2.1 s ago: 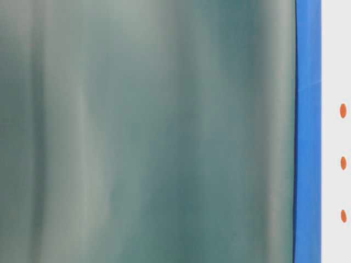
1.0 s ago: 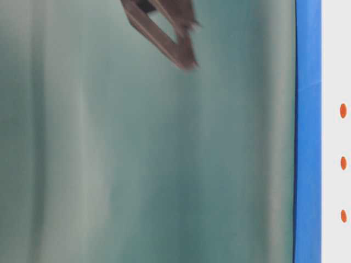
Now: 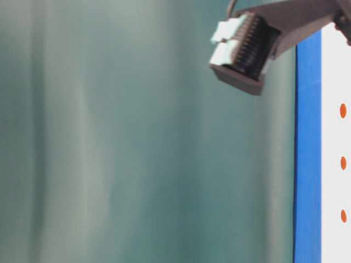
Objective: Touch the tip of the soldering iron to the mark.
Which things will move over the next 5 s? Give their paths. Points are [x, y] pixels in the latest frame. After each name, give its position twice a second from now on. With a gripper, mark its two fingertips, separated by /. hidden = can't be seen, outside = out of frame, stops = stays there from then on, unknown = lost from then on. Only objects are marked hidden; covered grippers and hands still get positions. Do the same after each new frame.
red-handled soldering iron: hidden hidden hidden [304, 151] [287, 145] [266, 132] [266, 121] [282, 103] [284, 99] [284, 100] [293, 109]
black robot gripper: outside outside outside [329, 127]/[322, 126] [307, 120]/[301, 120] [279, 115]/[274, 115] [277, 104]/[272, 105] [289, 86]/[284, 88] [292, 82]/[287, 84] [292, 82]/[287, 85] [301, 91]/[296, 93]

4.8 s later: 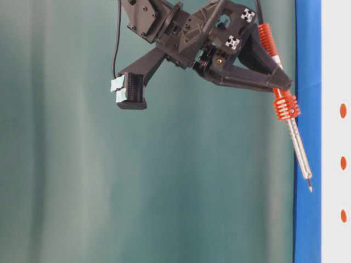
red-handled soldering iron: [284, 101] [305, 120] [316, 129] [318, 125] [319, 125] [318, 125] [303, 125] [237, 117] [245, 78] [247, 56] [248, 52]
black robot gripper: [292, 83]/[287, 85] [313, 102]/[308, 104] [325, 110]/[319, 113] [327, 107]/[321, 109] [327, 106]/[322, 109] [327, 107]/[321, 109] [312, 106]/[306, 109] [246, 97]/[241, 99] [253, 57]/[248, 59] [256, 35]/[251, 38] [257, 32]/[252, 34]

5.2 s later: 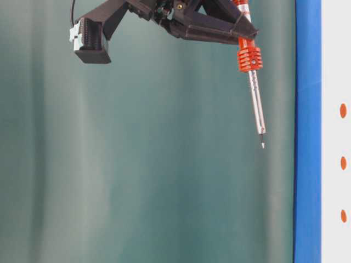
red-handled soldering iron: [248, 53] [267, 57] [286, 62] [312, 70] [320, 71] [319, 72] [319, 73] [315, 73] [281, 74] [226, 71] [229, 40]
black robot gripper: [258, 32]/[253, 35] [276, 37]/[271, 40] [293, 43]/[288, 45] [320, 50]/[315, 52] [330, 51]/[324, 54] [329, 52]/[323, 55] [329, 52]/[323, 54] [324, 52]/[319, 55] [290, 55]/[284, 57] [235, 52]/[230, 54] [237, 20]/[232, 23]

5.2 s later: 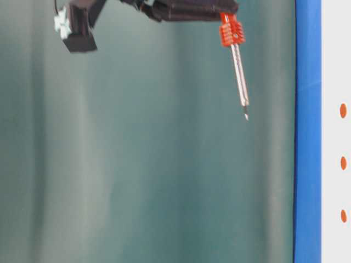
red-handled soldering iron: [230, 27] [230, 21] [230, 16] [243, 12] [295, 18] [317, 19] [320, 19] [320, 19] [320, 19] [311, 21] [261, 27]
black robot gripper: [238, 7]/[233, 9] [238, 4]/[233, 6] [237, 2]/[232, 3] [249, 0]/[244, 0] [302, 0]/[296, 3] [325, 0]/[319, 2] [328, 0]/[322, 2] [328, 0]/[322, 2] [328, 0]/[322, 2] [319, 2]/[314, 4] [271, 7]/[266, 9]

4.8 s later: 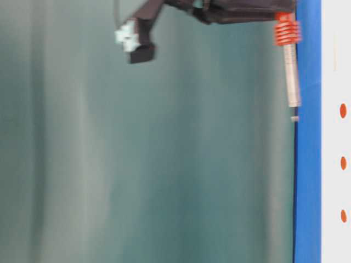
red-handled soldering iron: [286, 26] [227, 29] [229, 26] [242, 10] [272, 18] [288, 97] [301, 162] hidden hidden hidden hidden
black robot gripper: [295, 6]/[290, 9] [239, 8]/[234, 10] [241, 6]/[236, 8] [248, 0]/[242, 0] outside outside [326, 130]/[317, 130] outside outside outside outside

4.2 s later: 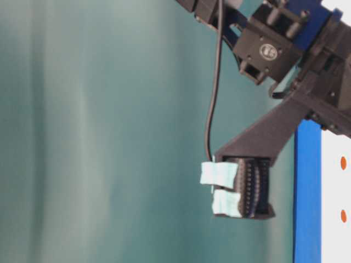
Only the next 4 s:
black robot gripper: outside outside outside [322, 144]/[314, 145] [258, 103]/[252, 105] [229, 67]/[223, 70] outside outside outside

